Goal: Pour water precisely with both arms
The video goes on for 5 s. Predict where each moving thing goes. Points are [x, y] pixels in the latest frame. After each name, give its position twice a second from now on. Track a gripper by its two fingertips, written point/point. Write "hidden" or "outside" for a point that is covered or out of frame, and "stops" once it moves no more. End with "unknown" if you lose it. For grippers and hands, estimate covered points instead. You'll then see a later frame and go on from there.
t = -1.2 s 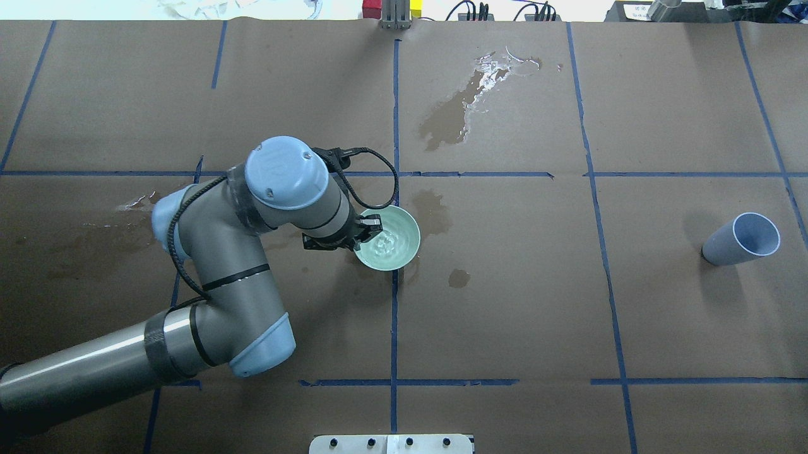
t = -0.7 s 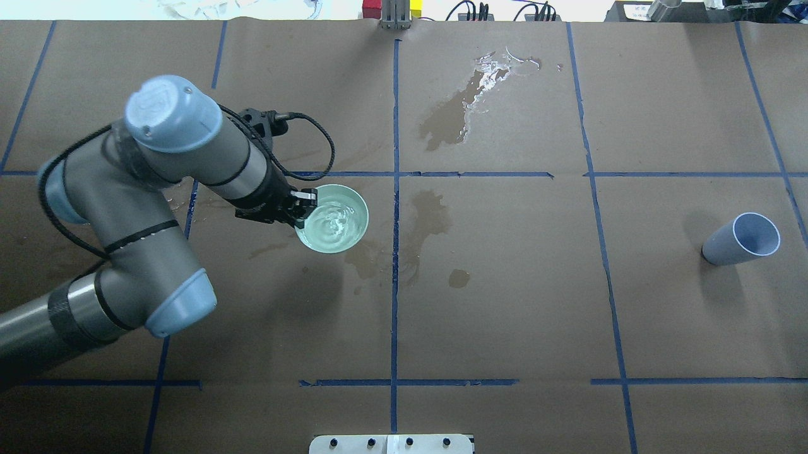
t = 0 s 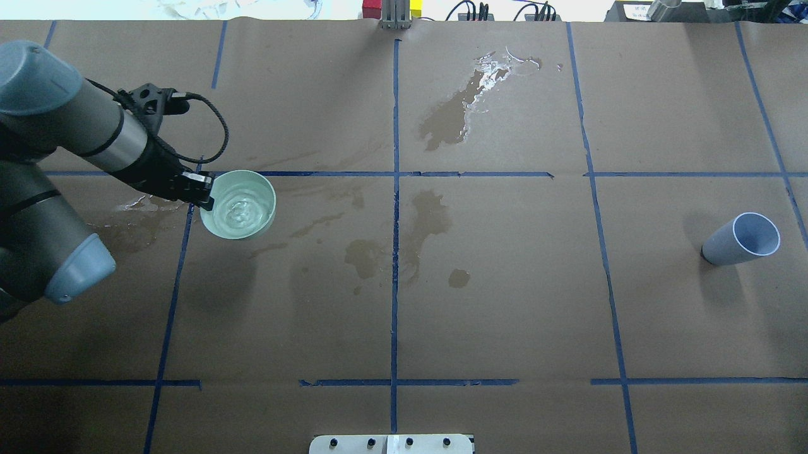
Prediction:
pale green bowl with water: [239, 206] [167, 213] [96, 223] [66, 228] [61, 235] stops
robot's left gripper: [211, 206]/[212, 206] [134, 210]/[136, 210] [75, 218]/[76, 218] [44, 223]/[45, 223] [37, 230]/[38, 231] [16, 219]/[43, 225] outside outside outside outside outside

